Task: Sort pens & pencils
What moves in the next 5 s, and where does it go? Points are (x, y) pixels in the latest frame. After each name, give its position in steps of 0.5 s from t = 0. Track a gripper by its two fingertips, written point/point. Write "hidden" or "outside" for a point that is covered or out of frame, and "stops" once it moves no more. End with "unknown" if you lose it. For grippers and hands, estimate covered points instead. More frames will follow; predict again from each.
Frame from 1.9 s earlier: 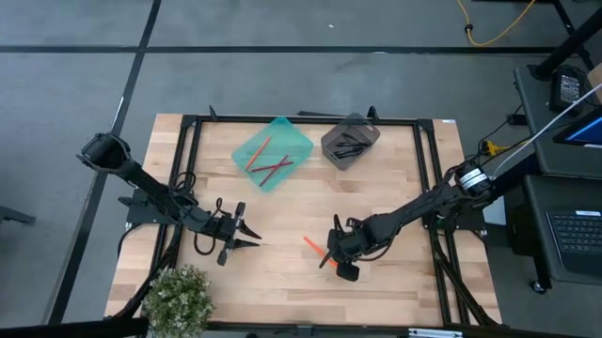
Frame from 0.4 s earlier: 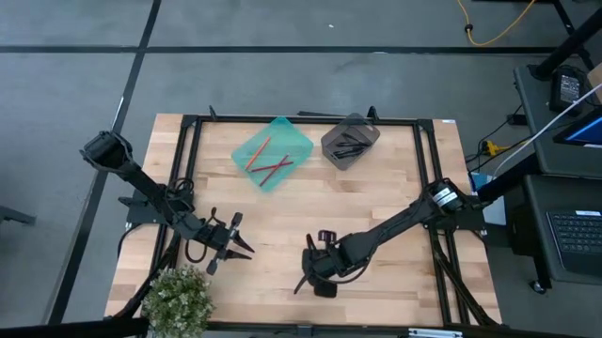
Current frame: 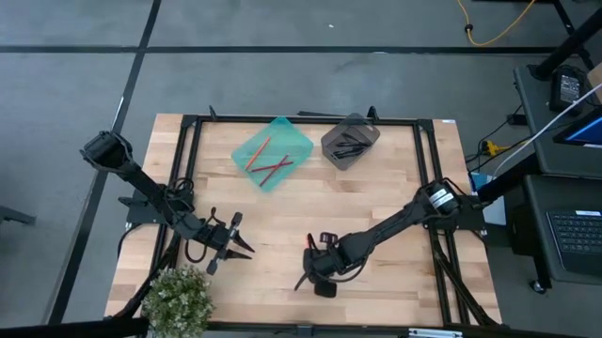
orange pencil: (312, 260) (292, 259) (278, 258) (274, 257) (274, 257) (274, 257) (274, 257) (273, 257) (271, 256) (267, 253) (266, 251)
robot's left gripper: (254, 253)/(252, 259) (255, 253)/(252, 258) (255, 252)/(253, 258) (266, 228)/(266, 232) (269, 236)/(271, 240) (272, 250)/(274, 254) (274, 246)/(277, 249) (274, 246)/(277, 249) (270, 247)/(274, 251) stops
robot's right gripper: (317, 267)/(317, 267) (300, 261)/(300, 261) (312, 237)/(312, 237) (325, 228)/(325, 228) (334, 218)/(335, 218) (331, 214)/(331, 214) (330, 226)/(330, 226) (331, 228)/(331, 228) stops

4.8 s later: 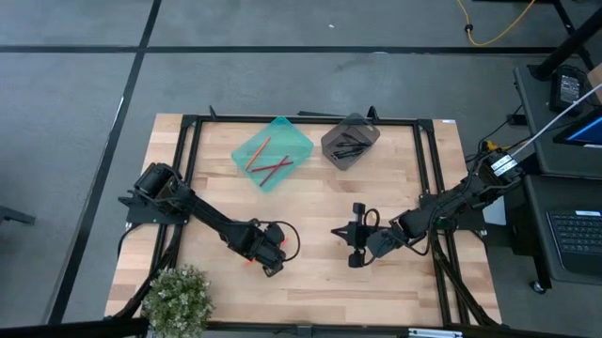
orange pencil: (266, 252) (266, 251) (265, 251) (265, 253) (269, 250) (277, 249) (287, 250) (287, 242) (277, 225) (277, 200) (276, 176)
robot's left gripper: (269, 247)/(270, 248) (270, 248)/(271, 248) (273, 246)/(273, 247) (278, 250)/(278, 251) (278, 249)/(278, 250) (287, 252)/(286, 253) (301, 255)/(301, 256) (305, 245)/(304, 246) (292, 225)/(292, 226) (295, 196)/(295, 197) (291, 169)/(292, 170)
robot's right gripper: (332, 232)/(332, 232) (332, 232)/(332, 232) (333, 232)/(333, 232) (333, 233)/(333, 233) (334, 235)/(334, 235) (335, 239)/(335, 239) (337, 245)/(337, 245) stops

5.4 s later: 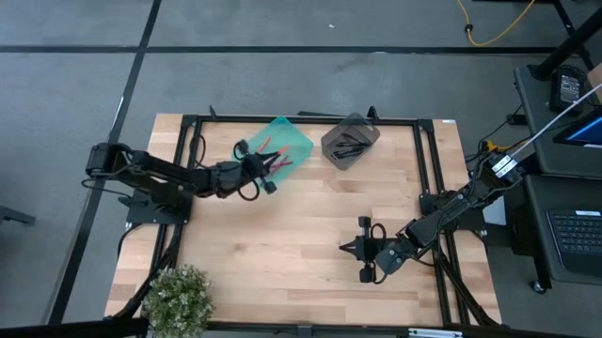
robot's left gripper: (279, 153)/(280, 154) (275, 149)/(276, 150) (273, 158)/(273, 159) (272, 166)/(272, 167) (273, 158)/(274, 158) (280, 157)/(280, 158) (279, 155)/(279, 156) (280, 157)/(280, 157) (279, 155)/(281, 158) (289, 167)/(289, 170) (264, 197)/(264, 200)
robot's right gripper: (340, 249)/(340, 248) (339, 246)/(339, 246) (338, 245)/(338, 244) (336, 239)/(336, 239) (335, 239)/(335, 239) (334, 237)/(334, 236) (335, 236)/(335, 236) (335, 236)/(335, 236) (335, 236)/(335, 236) (333, 236)/(333, 235) (353, 224)/(353, 223)

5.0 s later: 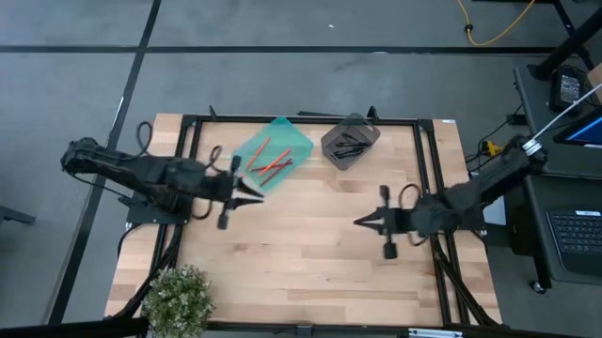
robot's left gripper: (264, 197)/(264, 200) (220, 230)/(218, 233) (226, 238)/(224, 241) (232, 234)/(231, 237) (242, 217)/(240, 220) (243, 203)/(242, 206) (243, 191)/(243, 193) (245, 182)/(245, 185) stops
robot's right gripper: (353, 224)/(353, 223) (389, 217)/(389, 216) (386, 222)/(386, 221) (380, 216)/(380, 214) (376, 200)/(376, 199) (371, 193)/(372, 193) stops

